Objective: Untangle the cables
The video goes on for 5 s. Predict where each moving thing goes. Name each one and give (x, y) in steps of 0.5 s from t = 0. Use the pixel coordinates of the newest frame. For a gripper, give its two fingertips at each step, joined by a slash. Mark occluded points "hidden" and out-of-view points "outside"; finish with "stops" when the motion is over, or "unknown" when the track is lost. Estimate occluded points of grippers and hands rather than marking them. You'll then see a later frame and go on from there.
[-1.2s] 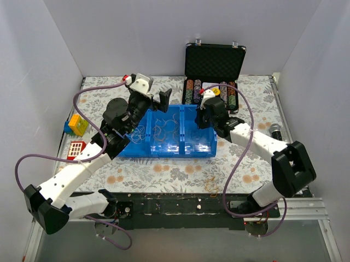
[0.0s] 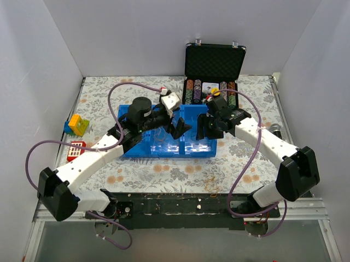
thin yellow cable: (212, 186) (212, 186) (212, 186) (212, 186) (212, 186) (212, 186) (210, 182) (206, 171) (188, 138) (171, 126) (169, 131)
robot's left gripper: (179, 109)/(191, 126) (187, 118)/(194, 136) (192, 116)/(197, 133) (196, 124)/(196, 125) (192, 122)/(195, 129) (191, 107)/(201, 125) (180, 91)/(195, 110) (174, 89)/(191, 108) (162, 85)/(182, 101) (159, 85)/(180, 98) (158, 88)/(179, 101)
robot's right gripper: (197, 138)/(208, 138) (197, 138)/(207, 137) (196, 139)/(206, 138) (197, 139)/(208, 137) (208, 142)/(221, 140) (211, 155)/(224, 154) (205, 181)/(214, 178) (203, 167)/(203, 167) (186, 134)/(186, 134) (172, 119)/(172, 119) (171, 120)/(184, 116)

